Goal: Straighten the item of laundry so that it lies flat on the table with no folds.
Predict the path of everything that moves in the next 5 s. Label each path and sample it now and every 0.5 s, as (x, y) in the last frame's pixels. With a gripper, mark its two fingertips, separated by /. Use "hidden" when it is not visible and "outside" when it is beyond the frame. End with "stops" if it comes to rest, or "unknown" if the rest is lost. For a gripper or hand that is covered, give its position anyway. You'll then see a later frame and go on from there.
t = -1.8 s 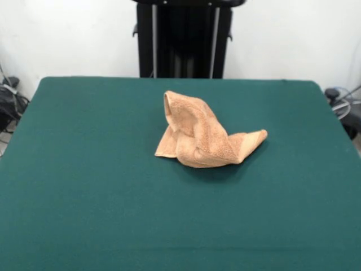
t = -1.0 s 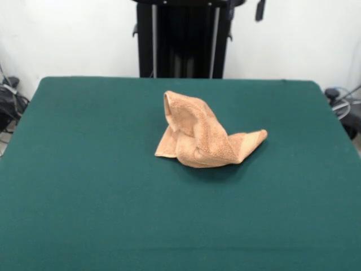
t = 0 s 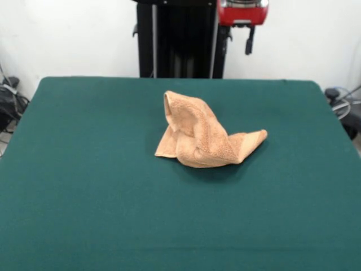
gripper: (246, 55)/(228, 55) (250, 62)/(233, 62) (261, 62)/(245, 63) (264, 71)/(248, 73) (265, 77)/(248, 79) (266, 90)/(249, 91) (264, 106)/(247, 107) (265, 115)/(248, 116) (265, 121)/(248, 122) stops

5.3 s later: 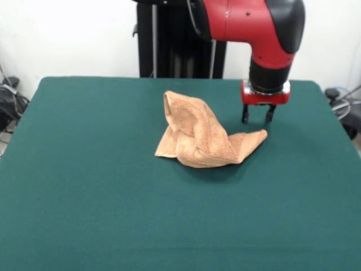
gripper: (265, 122)/(248, 123) (266, 112)/(248, 112) (271, 98)/(252, 99) (271, 110)/(252, 110) (270, 124)/(251, 124) (267, 128)/(248, 128) (264, 136)/(246, 136) (264, 139)/(246, 140) (263, 139)/(245, 139) (261, 142)/(247, 142) (254, 143)/(254, 143)

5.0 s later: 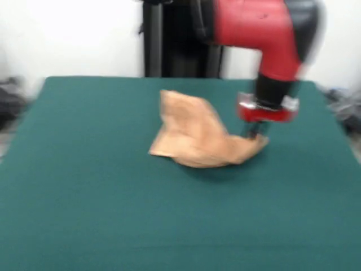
peach towel: (201, 135) (202, 137) (208, 130) (223, 115) (241, 102) (256, 85) (283, 45) (270, 15) (229, 9) (210, 11) (223, 17)
gripper: (254, 143)/(254, 143) (254, 143)/(254, 143) (266, 120)/(266, 120) (275, 69)/(275, 69) (282, 37)/(282, 37) outside outside outside outside outside outside

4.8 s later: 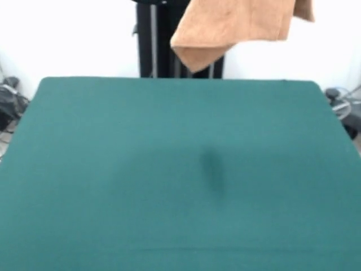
peach towel: (234, 17) (206, 18) (176, 21) (155, 28) (139, 32) (129, 40) (127, 58) (132, 85) (143, 106) (154, 121) (170, 125)
gripper: outside outside outside outside outside outside outside outside (161, 18)/(161, 18) (176, 35)/(176, 35) (215, 47)/(215, 47)

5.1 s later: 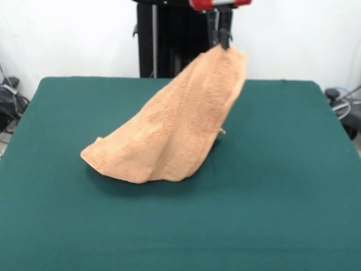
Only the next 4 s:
peach towel: (173, 125) (179, 135) (181, 143) (184, 146) (191, 148) (195, 147) (201, 144) stops
gripper: (223, 50)/(223, 50) (240, 67)/(240, 67) (243, 81)/(243, 81) (245, 85)/(245, 85) (258, 85)/(258, 85) (261, 82)/(261, 82) (260, 76)/(260, 76) stops

